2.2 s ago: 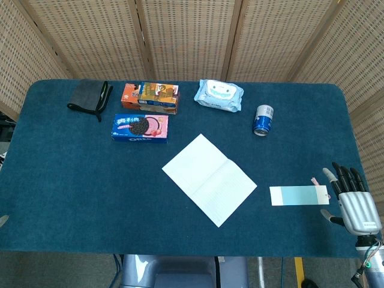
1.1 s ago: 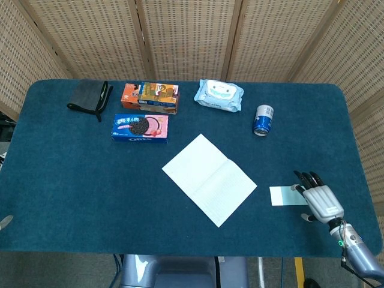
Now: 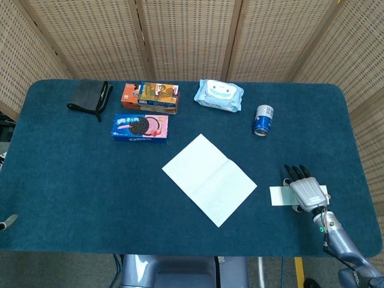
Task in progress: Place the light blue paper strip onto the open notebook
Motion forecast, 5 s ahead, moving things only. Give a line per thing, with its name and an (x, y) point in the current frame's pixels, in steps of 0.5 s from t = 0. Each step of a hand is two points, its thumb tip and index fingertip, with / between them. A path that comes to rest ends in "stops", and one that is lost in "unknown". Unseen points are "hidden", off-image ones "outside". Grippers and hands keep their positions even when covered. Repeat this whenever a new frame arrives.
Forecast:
light blue paper strip: (299, 196) (299, 196) (299, 196) (299, 196) (299, 195) (296, 192) (285, 176) (244, 155) (212, 156) (205, 162) (205, 166)
right robot hand: (293, 206)/(285, 184) (292, 207)/(283, 184) (292, 207)/(283, 184) (293, 207)/(283, 186) (292, 206)/(283, 185) (291, 202)/(282, 182) (281, 188)/(269, 169) (238, 172)/(223, 156) (203, 175)/(189, 161) (195, 181)/(181, 169) (195, 184)/(181, 171)

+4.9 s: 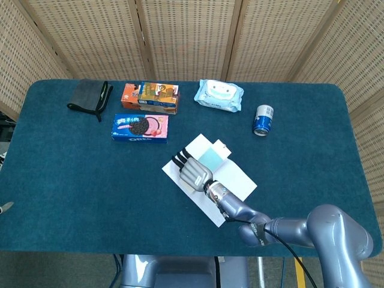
right robot hand: (196, 184)/(181, 172) (194, 184)/(181, 170) (194, 190)/(174, 170) (202, 195)/(179, 173) (205, 201)/(185, 179) (203, 201)/(184, 179) (204, 203)/(185, 182) (207, 204)/(186, 184) (205, 203)/(185, 182) (202, 200)/(181, 180) (203, 194)/(182, 172)

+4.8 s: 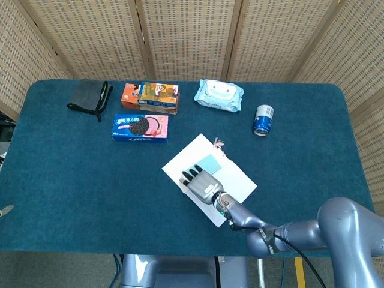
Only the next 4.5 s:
right robot hand: (201, 199)/(180, 180) (206, 186)/(186, 160) (217, 188)/(201, 165) (220, 188)/(204, 166) (216, 187)/(198, 166) (224, 184)/(204, 165) (224, 186)/(203, 167) (224, 186)/(204, 167) (224, 185)/(204, 166) (223, 173)/(204, 152)

